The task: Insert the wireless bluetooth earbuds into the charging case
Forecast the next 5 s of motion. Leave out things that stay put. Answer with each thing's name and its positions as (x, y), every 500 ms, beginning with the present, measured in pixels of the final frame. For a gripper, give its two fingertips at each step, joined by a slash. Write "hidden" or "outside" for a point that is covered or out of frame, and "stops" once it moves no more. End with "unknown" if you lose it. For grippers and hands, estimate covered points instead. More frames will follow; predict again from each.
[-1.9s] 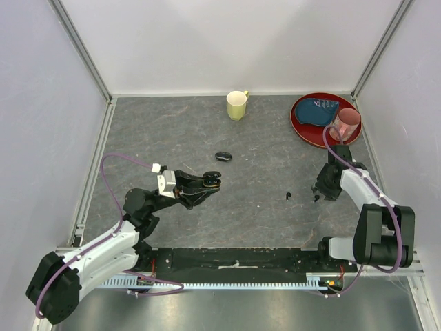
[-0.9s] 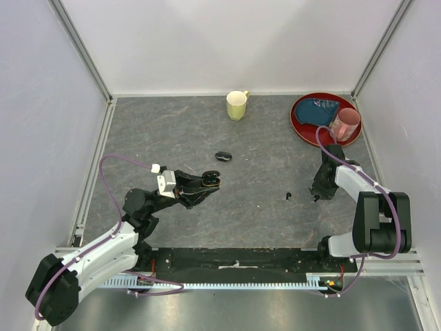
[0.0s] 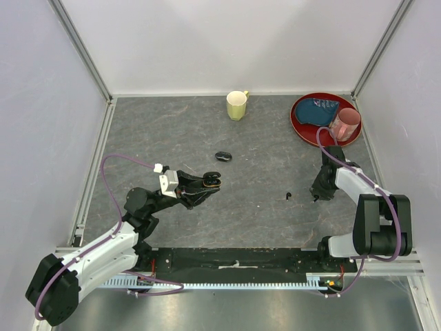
black charging case: (212, 179) (212, 179) (212, 179) (213, 177) (214, 173) (214, 170) (213, 169) stops
black earbud: (316, 199) (315, 198) (312, 195) (302, 173) (277, 152) (247, 151) (232, 157) hidden hidden hidden hidden
robot's left gripper: (218, 182)/(219, 187) (217, 182)/(219, 187) (218, 182)/(219, 187) (218, 179)/(220, 184) (219, 175)/(221, 180) (219, 173)/(221, 177) stops
robot's right gripper: (314, 194)/(320, 198) (315, 195)/(319, 197) (313, 194)/(316, 196) (301, 170)/(304, 171) (283, 143)/(286, 143) (246, 149)/(249, 148) (224, 155)/(227, 154) (215, 160)/(218, 159) (215, 163)/(217, 161) stops

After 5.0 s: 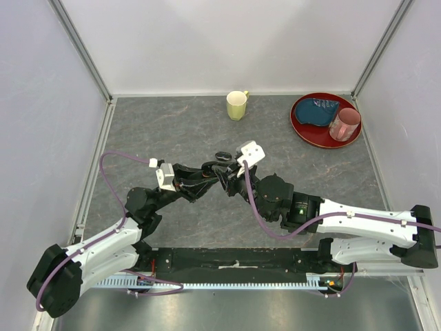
robot's right gripper: (214, 165)/(218, 163) (214, 166)/(217, 164) (214, 166)/(217, 164) (214, 167)/(217, 164) (213, 171)/(216, 169) (206, 176)/(220, 165) (231, 150)/(256, 141) (281, 147)/(302, 154) (285, 179)/(302, 189) (284, 185)/(298, 193) (283, 190)/(295, 196)

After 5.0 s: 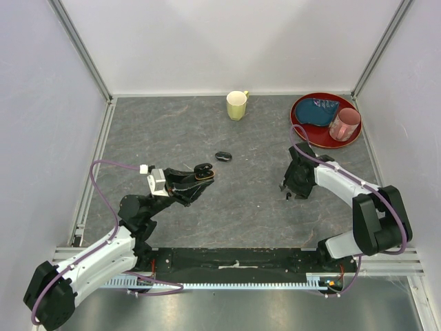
black charging case: (204, 172) (203, 171) (204, 172) (203, 172) (203, 172) (203, 173) (203, 173) (205, 173) (207, 171) (210, 169) (215, 171)
black earbud: (288, 196) (288, 196) (288, 196) (288, 196) (288, 195) (287, 195) (286, 193) (283, 187) (271, 168) (258, 148) (227, 158)
robot's left gripper: (211, 173)/(213, 178) (210, 172)/(212, 177) (211, 173)/(213, 178) (210, 173)/(212, 178) (210, 173)/(212, 178) (210, 174)/(212, 179) (210, 175)/(212, 179) (211, 175)/(213, 179) (214, 174)/(216, 178) (216, 171)/(219, 175) (221, 173)/(223, 178)
robot's right gripper: (283, 190)/(295, 196) (284, 191)/(294, 196) (286, 192)/(293, 195) (286, 192)/(293, 195) (287, 192)/(292, 195) (287, 192)/(291, 194) (287, 192)/(290, 193) (284, 185)/(287, 186) (278, 156)/(280, 157) (263, 140)/(265, 140) (227, 154)/(229, 153)

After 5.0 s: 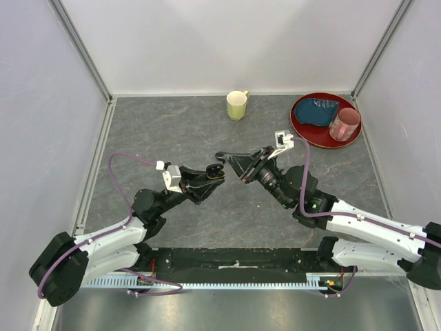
black earbud: (224, 160) (216, 167) (213, 170) hidden hidden hidden hidden hidden hidden hidden hidden
robot's right gripper: (226, 155)/(227, 154) (214, 163)/(216, 162) stops

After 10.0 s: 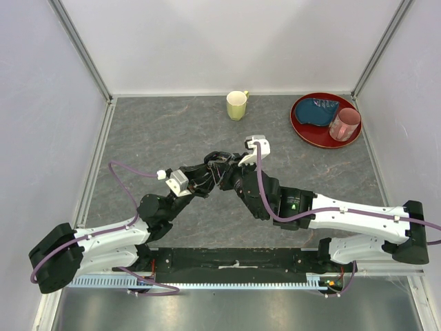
black charging case: (213, 160) (210, 158) (210, 160) (215, 166) (222, 172) (227, 176) (229, 158) (233, 171) (236, 183) (234, 186) (235, 187)
robot's left gripper: (220, 160)/(224, 164) (218, 159)/(222, 163) (216, 158)/(220, 163) (223, 168)/(227, 174) (229, 172)/(232, 178) (232, 172)/(235, 178) (234, 159)/(237, 162) (236, 183)/(239, 183) (239, 187)/(242, 186) (234, 189)/(240, 188) (216, 186)/(231, 183)
robot's right gripper: (211, 162)/(214, 162) (205, 161)/(223, 157) (225, 142)/(246, 139) (224, 137)/(244, 135) (216, 152)/(234, 148) (226, 165)/(243, 161) (252, 152)/(272, 156) (264, 154)/(283, 161) (262, 157)/(281, 163) (262, 156)/(281, 163) (265, 154)/(285, 161)

